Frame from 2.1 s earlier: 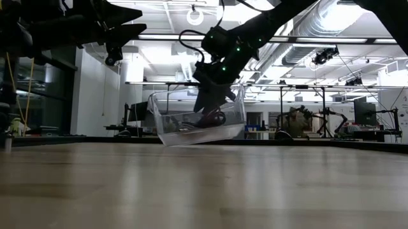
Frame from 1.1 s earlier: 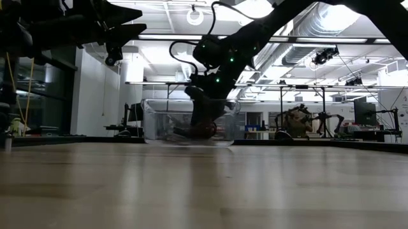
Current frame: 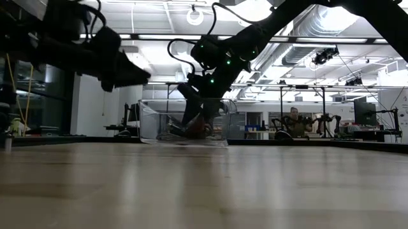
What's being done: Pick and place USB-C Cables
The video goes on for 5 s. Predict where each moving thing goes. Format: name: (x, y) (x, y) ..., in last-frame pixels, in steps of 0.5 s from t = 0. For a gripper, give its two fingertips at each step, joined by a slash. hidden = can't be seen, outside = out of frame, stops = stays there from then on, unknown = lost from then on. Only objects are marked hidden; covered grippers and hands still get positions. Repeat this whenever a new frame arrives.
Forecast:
clear plastic bin: (186, 123) (186, 123) (186, 122) (185, 118) (183, 115) (180, 116) (175, 127) stops
coiled red USB-C cable: (199, 130) (199, 130) (201, 127) (198, 123) (195, 119) (187, 121) (175, 134) stops
bundled black USB-C cable: (186, 134) (186, 134) (189, 133) (184, 132) (180, 131) (173, 133) (163, 137) stops
robot's left gripper: (148, 78)/(150, 74) (152, 96)/(152, 96) (153, 106)/(153, 106) (152, 107)/(152, 107) (152, 107)/(152, 107) (153, 107)/(153, 107) (154, 109)/(154, 109) (154, 104)/(154, 104) (153, 78)/(153, 78) (141, 47)/(141, 47) (139, 24)/(139, 24)
robot's right gripper: (183, 124)/(193, 127) (183, 124)/(193, 127) (183, 123)/(193, 126) (174, 113)/(185, 117) (170, 105)/(181, 107) (176, 90)/(188, 89) (179, 85)/(191, 82) (180, 82)/(191, 79) (195, 87)/(204, 82) (229, 63)/(235, 67) (253, 14)/(249, 28)

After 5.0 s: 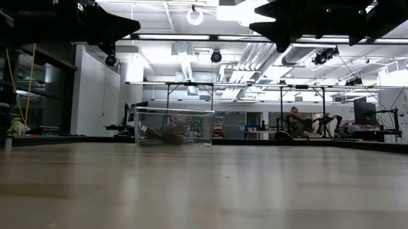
robot's left gripper: (139, 24)/(139, 24) (140, 25)/(140, 25) (140, 25)/(140, 25) (140, 25)/(140, 25) (140, 25)/(140, 25) (140, 25)/(140, 25) (140, 25)/(140, 25) (140, 25)/(140, 25) (135, 26)/(135, 26) (110, 32)/(110, 32) (108, 50)/(108, 50)
robot's right gripper: (253, 14)/(249, 28) (253, 11)/(249, 25) (253, 11)/(248, 25) (253, 11)/(248, 25) (251, 18)/(248, 32) (251, 19)/(248, 32) (251, 26)/(249, 33) (251, 29)/(250, 30) stops

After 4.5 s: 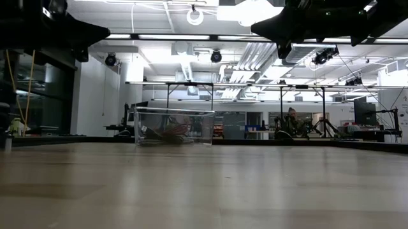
robot's left gripper: (110, 32)/(110, 32) (108, 50)/(108, 50) (101, 46)/(101, 46) stops
robot's right gripper: (251, 29)/(251, 29) (251, 29)/(251, 29) (251, 29)/(251, 29) (251, 28)/(251, 28) (276, 31)/(276, 31) (303, 39)/(303, 39) (308, 45)/(308, 45) (313, 40)/(313, 40) (318, 66)/(318, 67) (320, 75)/(320, 75) (319, 75)/(319, 75)

